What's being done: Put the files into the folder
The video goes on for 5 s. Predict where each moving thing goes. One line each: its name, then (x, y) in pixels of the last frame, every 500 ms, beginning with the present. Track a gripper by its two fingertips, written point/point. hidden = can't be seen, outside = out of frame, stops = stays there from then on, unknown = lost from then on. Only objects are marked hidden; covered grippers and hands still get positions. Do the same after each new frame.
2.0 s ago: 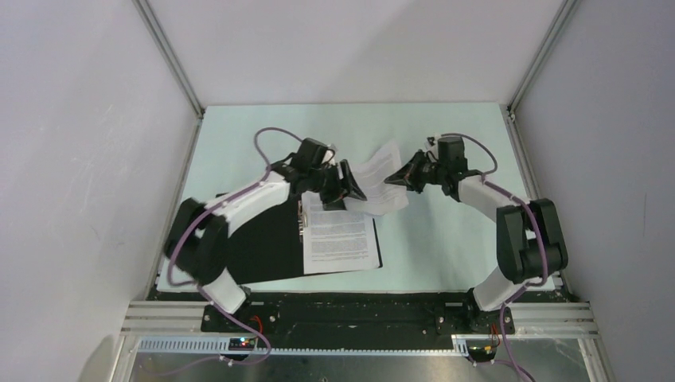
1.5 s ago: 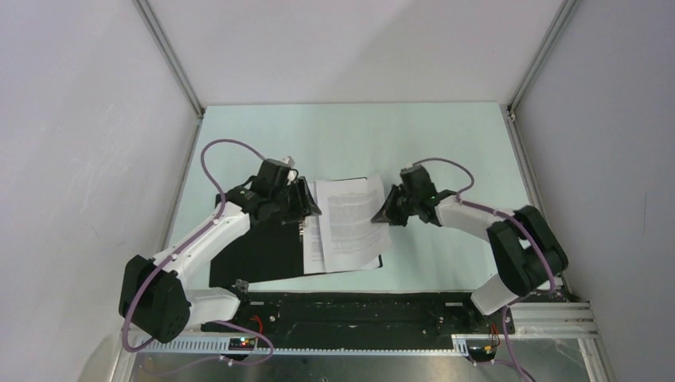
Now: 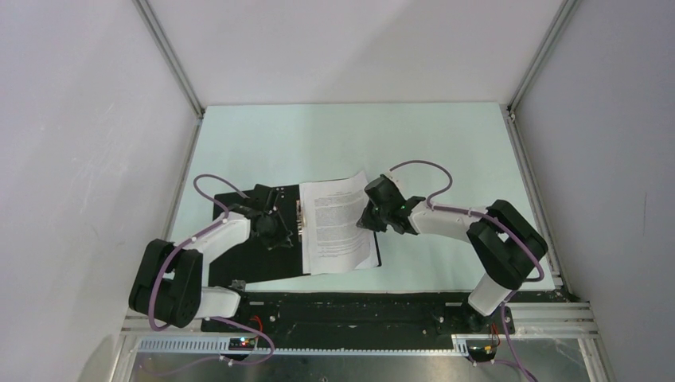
red folder with black interior: (294, 230) (294, 230) (295, 230) (295, 230) (301, 228) (310, 230) stops
printed paper sheet: (337, 226) (335, 226) (337, 226) (338, 225) (344, 226) (351, 236) stops
robot's left gripper: (290, 244)/(290, 244) (291, 244)/(291, 244) (291, 243)/(291, 243) (294, 224)/(294, 224) (301, 211)/(301, 211) (315, 215)/(315, 215) (313, 217)/(313, 217) (307, 218)/(307, 218) (307, 224)/(307, 224) stops
robot's right gripper: (358, 224)/(358, 224) (353, 224)/(353, 224) (349, 223)/(369, 229) (365, 202)/(386, 211) (368, 197)/(389, 205) (375, 198)/(396, 206) (381, 201)/(401, 209) (380, 203)/(396, 208) (378, 200)/(394, 205) (378, 198)/(396, 204) (376, 193)/(398, 201)

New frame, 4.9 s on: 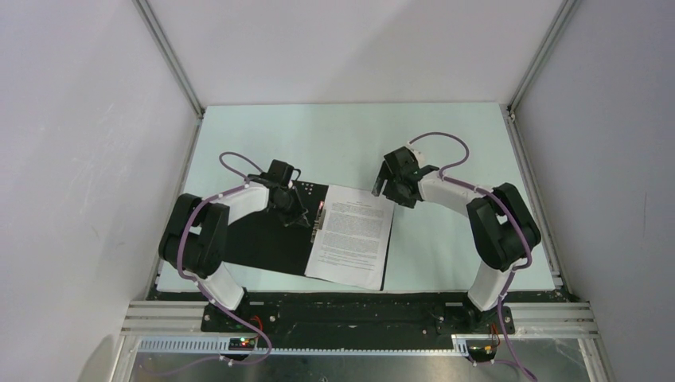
red folder with black interior: (311, 230) (312, 230) (312, 230) (324, 231) (333, 232) stops
printed paper sheet: (352, 237) (352, 237) (352, 236) (366, 231) (376, 227) stops
robot's left gripper: (308, 224)/(308, 224) (309, 224)/(309, 224) (313, 224)/(313, 224) (322, 225)/(322, 225) (336, 226)/(336, 226) (330, 219)/(330, 219) (303, 231)/(303, 231) stops
robot's right gripper: (376, 193)/(399, 202) (374, 193)/(396, 202) (373, 192)/(394, 201) (376, 188)/(398, 197) (386, 184)/(408, 194) (400, 178)/(422, 186) (357, 216)/(374, 215) (343, 216)/(354, 215) (344, 218)/(348, 217) stops

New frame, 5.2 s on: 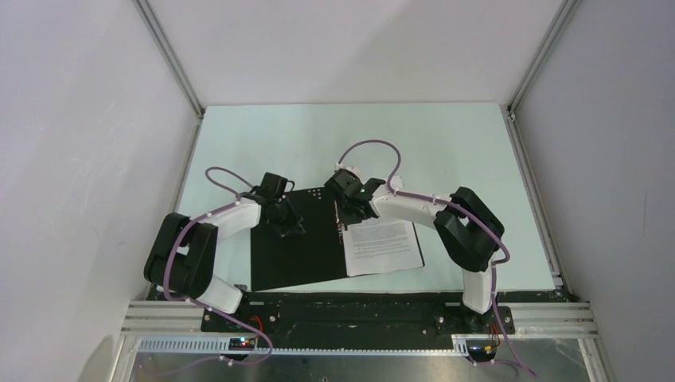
robot's left gripper: (302, 231)/(302, 231) (302, 231)/(302, 231) (303, 230)/(303, 230) (305, 219)/(305, 219) (309, 211)/(310, 210) (323, 203)/(324, 202) (331, 208)/(332, 207) (335, 213)/(335, 212) (333, 220)/(333, 220) stops

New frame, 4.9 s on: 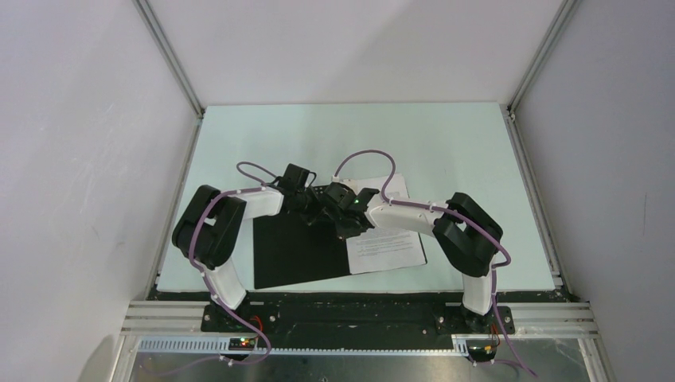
robot's left gripper: (333, 220)/(333, 220) (333, 220)/(333, 220) (334, 219)/(334, 219) (334, 209)/(337, 207) (297, 198)/(302, 194) (291, 206)/(296, 202) (289, 206)/(293, 201) (283, 210)/(288, 205) stops
robot's right gripper: (346, 235)/(347, 235) (346, 237)/(347, 237) (346, 236)/(346, 236) (347, 235)/(357, 233) (346, 225)/(356, 223) (341, 226)/(347, 225) (343, 227)/(346, 226) (343, 226)/(346, 225) (342, 223)/(346, 222) stops

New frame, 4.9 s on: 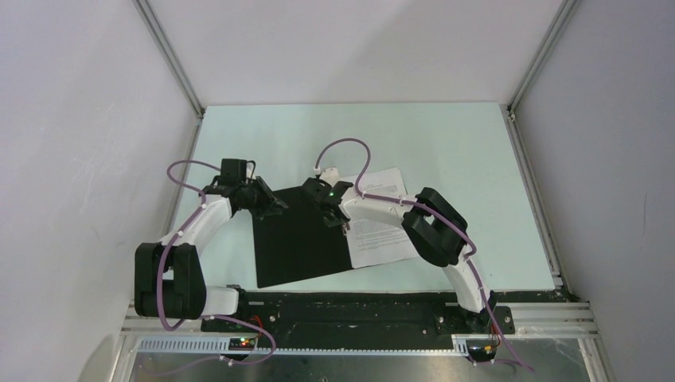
red folder with black interior: (336, 225) (343, 220) (349, 211) (349, 206) (354, 208) (364, 216) (372, 218) (378, 218) (376, 214) (362, 210) (363, 213)
printed paper sheet: (379, 218) (385, 214) (393, 207) (396, 208) (390, 212) (373, 223) (382, 227) (385, 228) (380, 226) (365, 216) hidden
robot's left gripper: (281, 211)/(285, 206) (268, 215)/(277, 205) (265, 218)/(285, 201) (276, 203)/(293, 188) (288, 191)/(304, 180) (316, 179)/(337, 173) (357, 181)/(378, 175) (365, 183)/(388, 180) (367, 193)/(390, 192) (352, 194)/(377, 192) (336, 189)/(361, 185)
robot's right gripper: (339, 218)/(343, 217) (343, 218)/(343, 218) (355, 194)/(355, 194) (368, 192)/(368, 192) (347, 209)/(347, 209) (342, 211)/(359, 216) (410, 191)/(429, 203) (424, 210)/(446, 226) (411, 203)/(429, 222) (386, 180)/(402, 197) (412, 175)/(428, 195)

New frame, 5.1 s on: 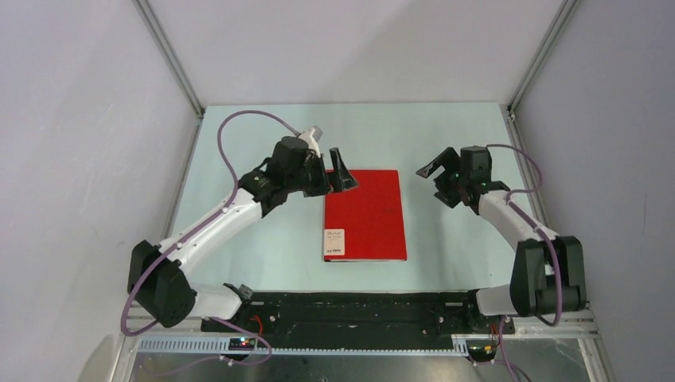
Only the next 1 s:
robot's left gripper: (331, 187)/(355, 182) (287, 184)/(315, 181) (273, 187)/(303, 185)
robot's right gripper: (418, 172)/(434, 193) (395, 189)/(421, 199) (391, 196)/(418, 203)

